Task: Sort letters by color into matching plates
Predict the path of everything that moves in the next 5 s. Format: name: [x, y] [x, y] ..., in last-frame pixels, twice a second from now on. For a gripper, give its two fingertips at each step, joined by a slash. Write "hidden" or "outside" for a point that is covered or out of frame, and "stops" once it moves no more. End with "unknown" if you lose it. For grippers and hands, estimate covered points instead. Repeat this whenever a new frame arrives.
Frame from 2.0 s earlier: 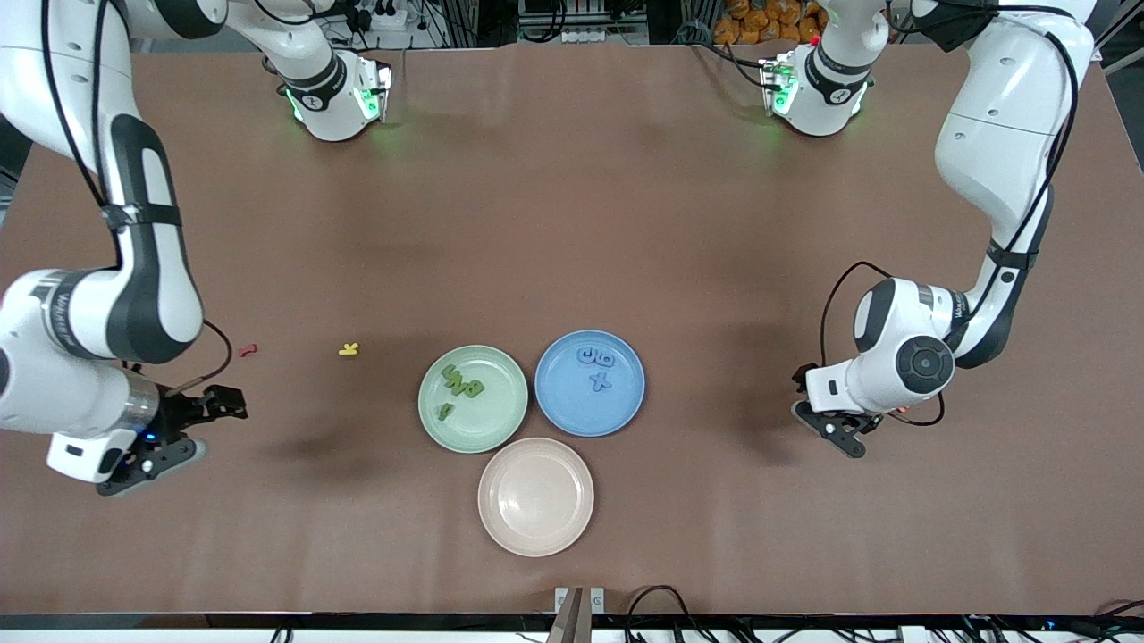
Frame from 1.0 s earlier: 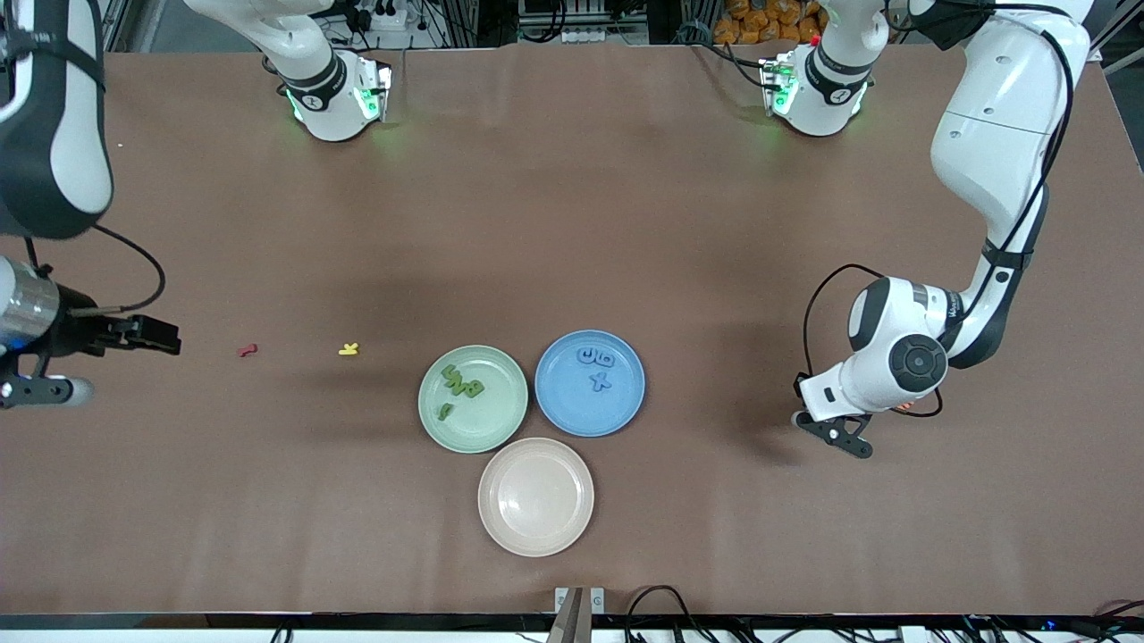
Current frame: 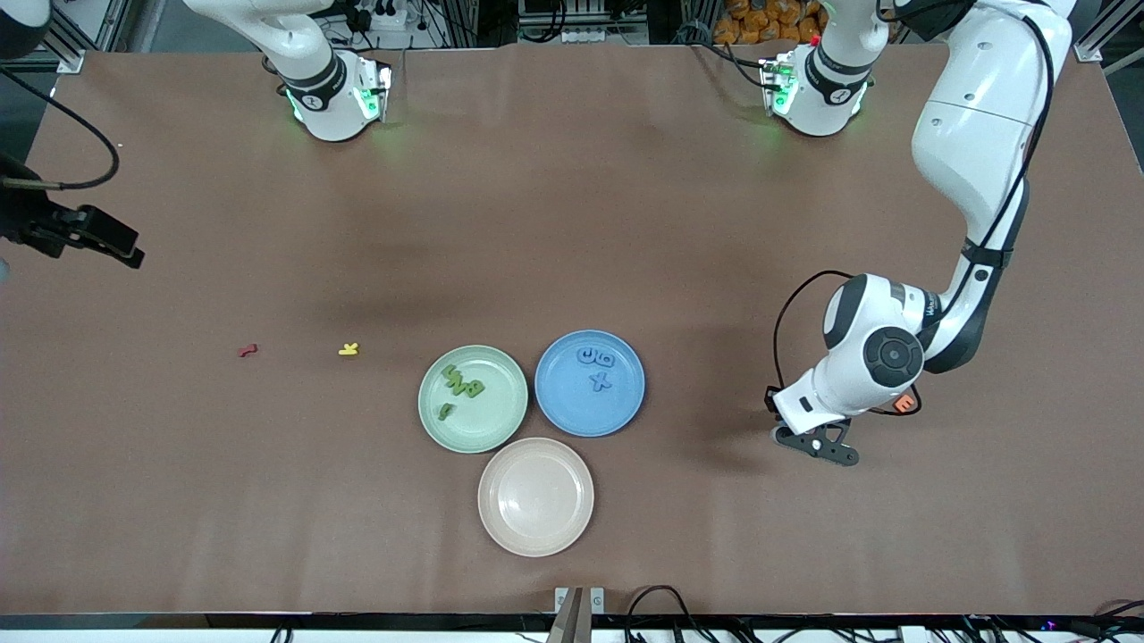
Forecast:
robot's left gripper: [779, 417]/[793, 421] [771, 419]/[785, 422] [769, 419]/[784, 423] [780, 412]/[795, 415] [757, 402]/[773, 404] [720, 394]/[736, 394] [677, 380]/[692, 379] [649, 368]/[664, 367] [604, 360]/[618, 359] [575, 354]/[595, 353] [568, 358]/[617, 356]

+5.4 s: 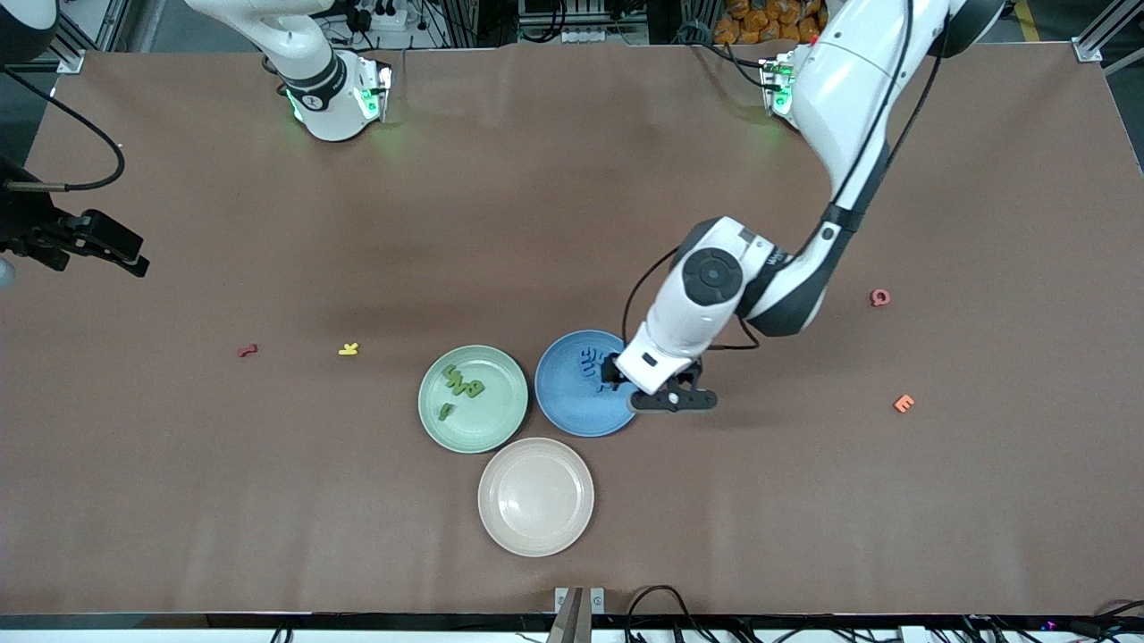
robot's left gripper: [617, 386]/[667, 386] [687, 381]/[741, 384] [740, 343]/[795, 343] [762, 293]/[817, 292] [796, 304]/[852, 299] [841, 312]/[904, 302] [902, 298]/[970, 285] [922, 274]/[995, 269] [948, 244]/[1027, 246] [950, 234]/[1029, 234] [955, 235]/[1034, 233]

